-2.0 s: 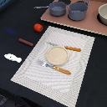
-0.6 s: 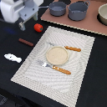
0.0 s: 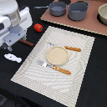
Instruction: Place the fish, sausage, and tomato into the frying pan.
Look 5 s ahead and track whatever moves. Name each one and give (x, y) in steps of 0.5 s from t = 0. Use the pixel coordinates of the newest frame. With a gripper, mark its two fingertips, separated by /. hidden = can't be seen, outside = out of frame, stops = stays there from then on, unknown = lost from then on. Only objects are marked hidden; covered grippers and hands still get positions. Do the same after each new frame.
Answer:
white toy fish: (13, 58) (13, 58) (13, 58) (13, 58) (13, 58) (12, 58) (17, 49) (28, 32) (41, 12) (49, 3) hidden
robot gripper: (11, 51)/(25, 40) (8, 58)/(22, 47) (7, 62)/(20, 52) (8, 64)/(21, 53) (7, 64)/(19, 54) (9, 62)/(15, 56) (14, 52)/(18, 48) (24, 35)/(28, 30) (37, 16)/(41, 11) (47, 6)/(50, 2) (53, 1)/(56, 0)

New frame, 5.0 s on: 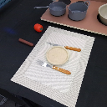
white toy fish: hidden hidden (59, 2) (59, 5) (57, 9) stops
robot gripper: (54, 1)/(56, 0) (59, 1)/(61, 0) (58, 4)/(60, 0) (57, 5)/(61, 2) (56, 2)/(65, 0) (52, 8)/(61, 2) (44, 18)/(54, 9) (36, 29)/(46, 19) (30, 36)/(41, 27) (26, 42)/(36, 33) (26, 43)/(33, 36)

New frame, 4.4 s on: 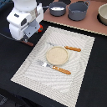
brown sausage: (26, 42) (26, 42) (27, 42) (27, 42) (33, 34) (40, 26) (47, 16) (52, 5) (56, 1) (57, 1) hidden
robot gripper: (26, 42)/(37, 32) (26, 43)/(34, 35) (26, 44)/(31, 38) (26, 45)/(28, 41) (33, 37)/(35, 34) (40, 30)/(42, 26) (48, 19)/(50, 15) (53, 8)/(55, 4) (57, 3)/(59, 1) (58, 3)/(61, 0) (56, 2)/(64, 0)

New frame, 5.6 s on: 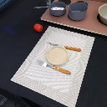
red tomato: (38, 28) (38, 28) (38, 28) (38, 28) (39, 28) (39, 28) (39, 28) (41, 26) (43, 16) (48, 1) (53, 1)
robot gripper: (49, 5)/(58, 0) (41, 14)/(51, 6) (35, 25)/(45, 16) (33, 29)/(43, 20) (34, 31)/(43, 23) (35, 33)/(44, 24) (35, 33)/(44, 25) (37, 30)/(44, 23) (39, 21)/(46, 14) (45, 7)/(51, 0) (50, 6)/(56, 0)

